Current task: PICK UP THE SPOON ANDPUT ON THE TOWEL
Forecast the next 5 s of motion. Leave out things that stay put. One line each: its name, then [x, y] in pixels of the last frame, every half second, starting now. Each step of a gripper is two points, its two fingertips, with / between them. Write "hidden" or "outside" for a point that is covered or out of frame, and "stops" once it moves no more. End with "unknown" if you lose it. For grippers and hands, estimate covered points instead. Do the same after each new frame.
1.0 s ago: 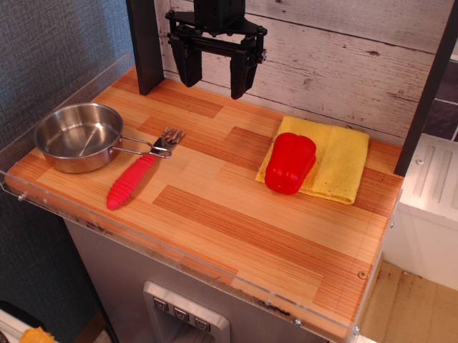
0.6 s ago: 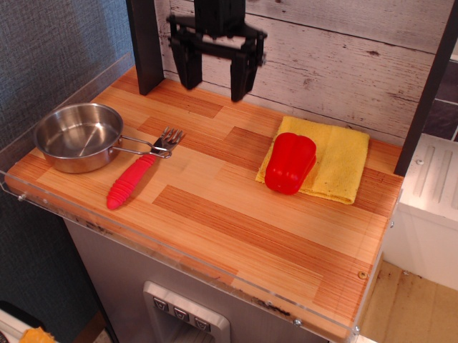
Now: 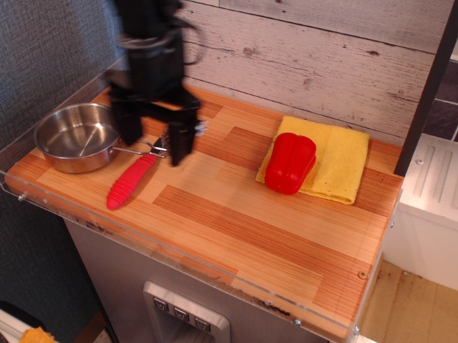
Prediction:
red-handled fork: [142, 170] [142, 170] [142, 170] [143, 170] [144, 171] [161, 178] [183, 172] [197, 138] [239, 185] [262, 240] [285, 250]
black robot gripper: [131, 144]/[177, 164] [73, 175]/[119, 197] [75, 183]/[120, 202] [89, 188]/[126, 203] [111, 191]/[135, 201] [127, 198]/[152, 208] [147, 192]/[174, 204] [158, 162]/[188, 174] [195, 208]/[225, 222] [224, 262]/[255, 278] [245, 272]/[276, 288]

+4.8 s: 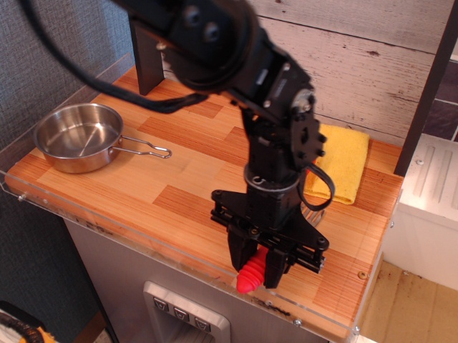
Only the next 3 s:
red-handled fork: [281, 249] [291, 251] [310, 224] [312, 224] [306, 240] stops
black robot gripper: [240, 272]/[270, 287] [252, 273]/[283, 289] [272, 246]/[303, 259] [273, 246]/[303, 262] [266, 263]/[297, 283] [253, 264]/[299, 290] [226, 215]/[284, 241]

